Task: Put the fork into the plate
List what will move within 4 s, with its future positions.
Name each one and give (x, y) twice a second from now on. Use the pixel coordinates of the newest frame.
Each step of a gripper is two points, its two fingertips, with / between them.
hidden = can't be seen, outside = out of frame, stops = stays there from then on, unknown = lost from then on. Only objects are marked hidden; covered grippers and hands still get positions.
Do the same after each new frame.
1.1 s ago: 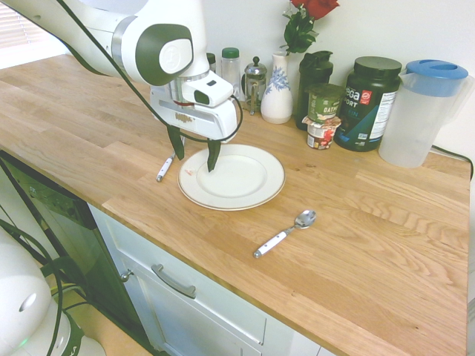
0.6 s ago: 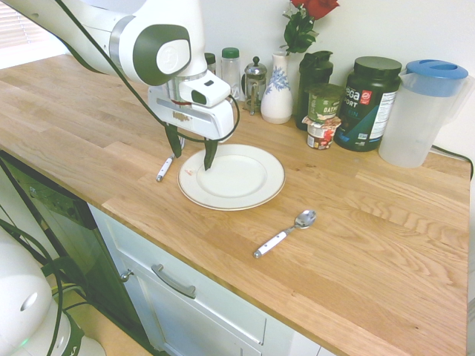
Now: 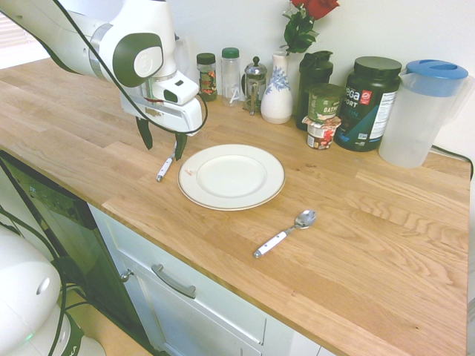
fork with white handle: (171, 159) (171, 159) (171, 159) (171, 160) (172, 158) (179, 136) (210, 131) (211, 158) (212, 174)
gripper: (177, 155)/(151, 145) (176, 156)/(149, 149) (173, 161)/(153, 156) (167, 170)/(158, 167) (162, 169)/(161, 168) (169, 141)/(168, 141) (203, 140)/(202, 139) (204, 173)/(203, 172) (201, 187)/(200, 186)

